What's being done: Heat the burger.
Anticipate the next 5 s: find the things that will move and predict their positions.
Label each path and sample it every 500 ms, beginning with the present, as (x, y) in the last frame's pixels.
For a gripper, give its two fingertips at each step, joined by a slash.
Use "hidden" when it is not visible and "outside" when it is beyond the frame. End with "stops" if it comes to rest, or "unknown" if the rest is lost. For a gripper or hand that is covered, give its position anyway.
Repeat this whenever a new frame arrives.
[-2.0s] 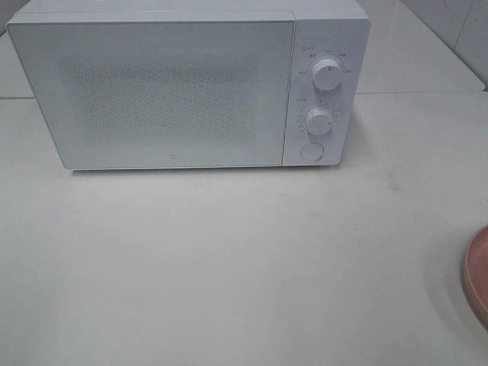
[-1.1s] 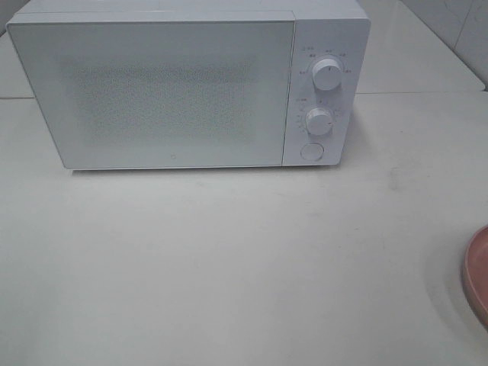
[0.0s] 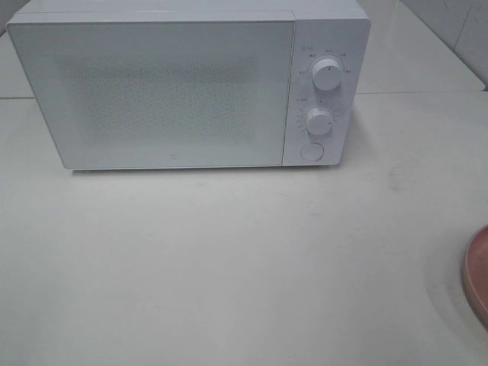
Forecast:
black robot gripper: outside outside outside (452, 135)/(456, 135) (430, 125)/(434, 125) (394, 137)/(399, 136) (363, 152)/(368, 151) (332, 160)/(336, 159) (338, 154)/(342, 155) (348, 162)/(351, 165) (351, 169)/(352, 173)

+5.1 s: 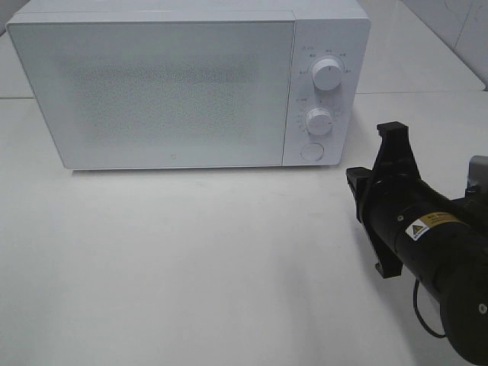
white microwave door: (160, 94) (160, 94) (160, 94) (160, 94) (160, 94) (160, 94) (160, 94) (160, 94) (158, 105) (141, 128) (111, 156)
black robot gripper: (351, 171)/(352, 175) (341, 171)/(342, 174) (326, 168)/(326, 172) (319, 169)/(320, 172) (313, 156)/(314, 159) (310, 150)/(311, 154) (311, 149)/(312, 152) (308, 149)/(309, 153) stops

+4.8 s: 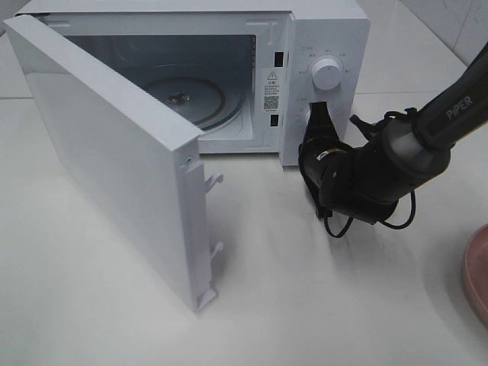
white microwave door: (118, 151) (101, 164) stops
black robot gripper: (307, 148)/(307, 152) (309, 145)/(310, 149) (310, 163)/(312, 166) (312, 180)/(314, 183) (321, 213)/(324, 217) (357, 268)/(381, 266) (390, 292)/(429, 286) (413, 287)/(451, 279) (435, 282)/(474, 272) (436, 294)/(478, 282) (443, 304)/(478, 292)

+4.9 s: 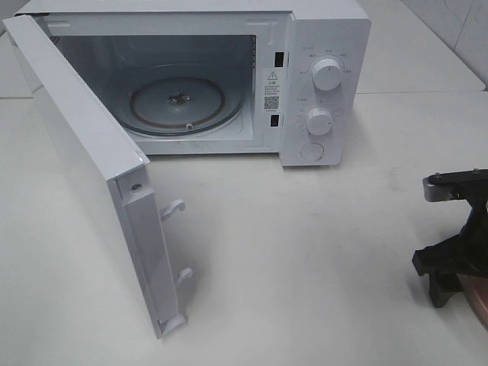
pink plate: (486, 276) (486, 276) (486, 270) (486, 265) hidden hidden (486, 263) (486, 261) (465, 244) (442, 211) (415, 200)
burger: hidden hidden hidden hidden hidden hidden hidden hidden hidden (451, 175) (420, 166)
black robot gripper: (438, 304)/(479, 290) (465, 305)/(474, 299) (477, 300)/(482, 294) (486, 296)/(486, 290) (486, 296)/(486, 290) (486, 296)/(486, 290) (474, 300)/(480, 294) (457, 299)/(464, 291) (442, 287)/(447, 278) (429, 255)/(433, 246) (415, 245)/(418, 235)

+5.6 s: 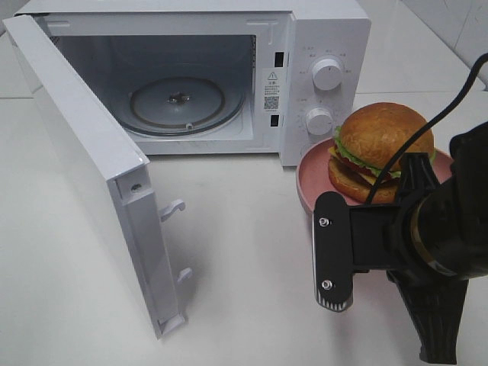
pink plate: (382, 187) (344, 187) (309, 189) (278, 195) (272, 195) (260, 157) (242, 150) (224, 142) (208, 135) (192, 128) (179, 116)
burger: (381, 154) (337, 151) (296, 151) (259, 156) (252, 159) (242, 120) (226, 114) (210, 108) (196, 102) (181, 97) (172, 85)
black robot gripper: (398, 232)/(400, 222) (373, 228)/(375, 218) (353, 225)/(355, 215) (341, 224)/(343, 214) (341, 220)/(343, 210) (329, 178)/(331, 168) (305, 169)/(308, 159) (282, 161)/(285, 151) (260, 152)/(262, 142) (236, 142)/(238, 134) (216, 132)/(218, 123)

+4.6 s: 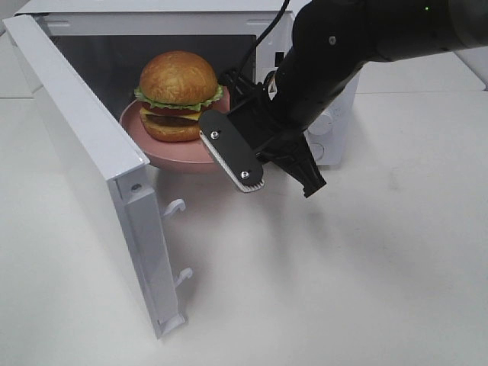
pink plate: (188, 127) (177, 114) (177, 103) (172, 95) (171, 90) (174, 92) (174, 94) stops
burger: (178, 96) (170, 82) (172, 75) (168, 68) (167, 64) (172, 66) (171, 69) stops
black robot gripper: (231, 140)/(233, 132) (212, 130)/(214, 121) (204, 122)/(207, 114) (196, 115)/(198, 106) (189, 111)/(190, 103) (182, 114)/(183, 106) (178, 117)/(179, 108) (176, 120)/(177, 105) (179, 124)/(180, 99) (187, 129)/(187, 101) (196, 140)/(196, 108)

